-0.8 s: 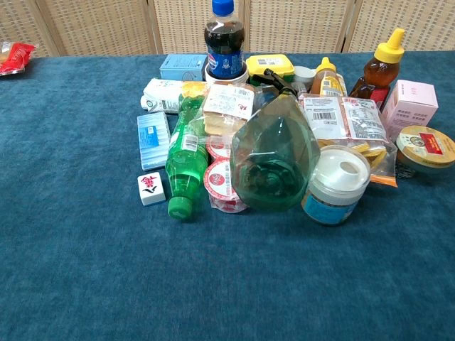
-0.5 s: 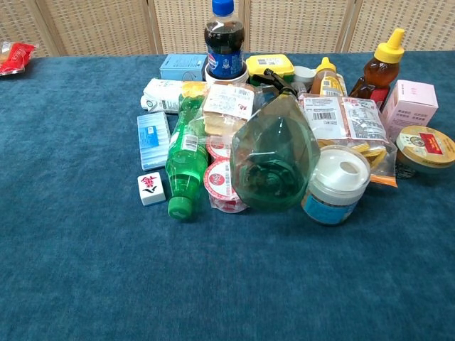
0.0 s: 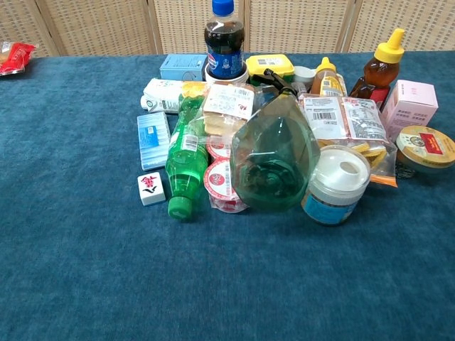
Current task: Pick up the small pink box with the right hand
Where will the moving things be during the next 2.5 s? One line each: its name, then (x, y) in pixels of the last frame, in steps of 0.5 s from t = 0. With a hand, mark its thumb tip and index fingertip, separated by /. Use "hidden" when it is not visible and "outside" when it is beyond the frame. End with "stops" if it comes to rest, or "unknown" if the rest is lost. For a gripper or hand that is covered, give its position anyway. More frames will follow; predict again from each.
small pink box: (407, 112) (407, 112) (407, 112) (416, 112) (426, 103) (437, 68)
round yellow tin: (425, 151) (425, 151) (425, 151) (430, 174) (435, 193) (438, 198)
right robot hand: outside (424, 97)/(422, 45) (404, 117)/(401, 65) (414, 120)/(407, 75) (428, 113)/(418, 74) (449, 73)/(439, 37)

